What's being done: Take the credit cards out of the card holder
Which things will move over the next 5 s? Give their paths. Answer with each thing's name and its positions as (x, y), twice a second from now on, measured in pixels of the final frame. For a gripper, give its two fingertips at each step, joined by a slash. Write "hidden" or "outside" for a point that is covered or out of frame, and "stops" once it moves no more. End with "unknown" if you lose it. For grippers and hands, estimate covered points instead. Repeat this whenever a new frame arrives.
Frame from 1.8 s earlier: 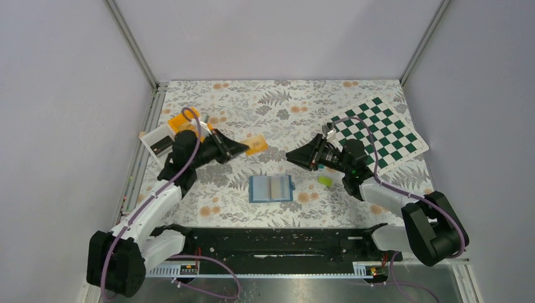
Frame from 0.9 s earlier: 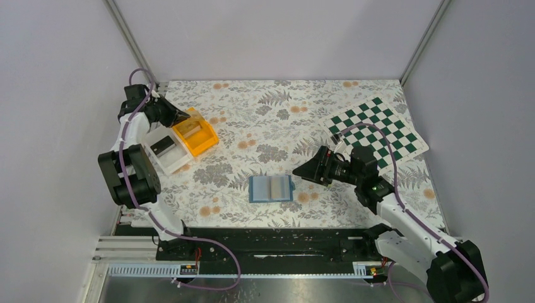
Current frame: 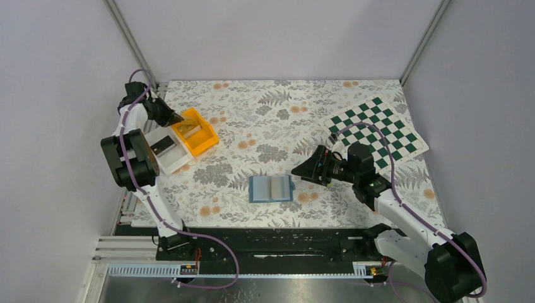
robot's left gripper: (183, 118)/(183, 118) (182, 120)/(184, 118) (180, 119)/(183, 115) (176, 116)/(181, 108) (200, 114)/(208, 108) (255, 173)/(264, 171) (251, 185)/(259, 184) (239, 183)/(245, 180) (225, 174)/(232, 170) stops
robot's right gripper: (292, 171)/(301, 176) (292, 171)/(301, 176) (292, 171)/(301, 176) (292, 173)/(302, 177) (293, 172)/(304, 176) (289, 174)/(299, 179) (276, 184)/(287, 187) (260, 181)/(274, 181) (253, 189)/(271, 185) (255, 193)/(273, 188) (253, 194)/(271, 188)

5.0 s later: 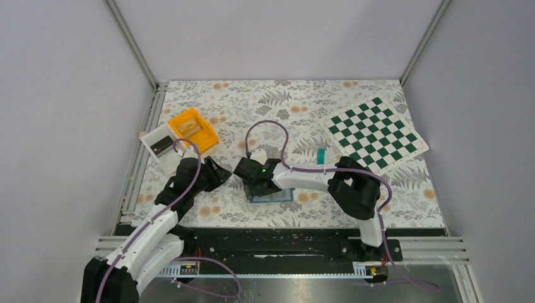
robot's left gripper: (223, 177)/(230, 173) (223, 180)/(230, 176) (231, 183)/(238, 179) (245, 190)/(251, 186) (247, 191)/(253, 188) (250, 190)/(255, 187) (259, 189)/(264, 187) (263, 190)/(267, 188) (259, 190)/(264, 187) stops
robot's right gripper: (253, 194)/(271, 189) (256, 194)/(269, 190) (258, 194)/(269, 191) (258, 195)/(269, 192) (260, 193)/(268, 192) (266, 191)/(276, 190) (278, 190)/(288, 190) (274, 183)/(281, 183) (267, 184)/(274, 184) (267, 189)/(272, 189) (267, 189)/(273, 189)

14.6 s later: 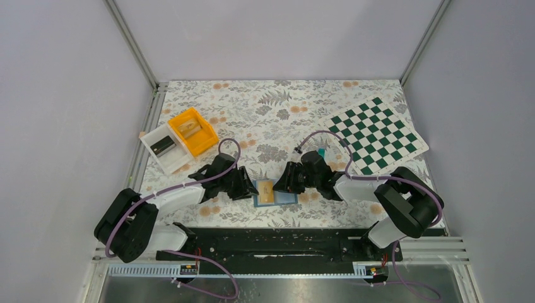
second gold credit card: (266, 192) (266, 192) (266, 192) (266, 192) (266, 192) (266, 191) (266, 191) (266, 190) (270, 189) (274, 189) (278, 188)
robot's left gripper: (253, 196)/(258, 194) (249, 193)/(257, 190) (246, 182)/(251, 182) (256, 191)/(256, 191) (259, 193)/(259, 193) stops
robot's right gripper: (273, 188)/(278, 189) (275, 188)/(281, 188) (273, 186)/(279, 185) (270, 189)/(276, 189) (269, 190)/(275, 190) (267, 190)/(272, 190) (269, 189)/(271, 190) (266, 188)/(267, 189) (273, 188)/(274, 188) (277, 186)/(279, 186) (279, 186)/(279, 186)

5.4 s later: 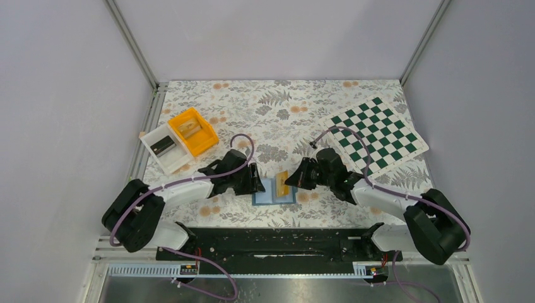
second gold credit card: (283, 184) (283, 169) (283, 170) (279, 179) (279, 195) (280, 200) (282, 178) (282, 171) (282, 167) (260, 150) (197, 114)
robot's left gripper: (255, 192)/(265, 190) (268, 172)/(280, 171) (279, 177)/(279, 177) (275, 186)/(275, 186) (273, 201)/(273, 201) (274, 202)/(274, 202) (268, 182)/(273, 184) (274, 173)/(275, 173) (274, 170)/(274, 170) (254, 150)/(254, 150) (188, 109)/(188, 109)
robot's right gripper: (286, 182)/(286, 182) (288, 168)/(288, 168) (288, 169)/(288, 170) (293, 177)/(300, 174) (283, 185)/(290, 180) (280, 187)/(280, 187) (285, 166)/(285, 166) (289, 160)/(289, 160) (293, 160)/(293, 160) (294, 161)/(297, 167) (299, 171)/(308, 173)

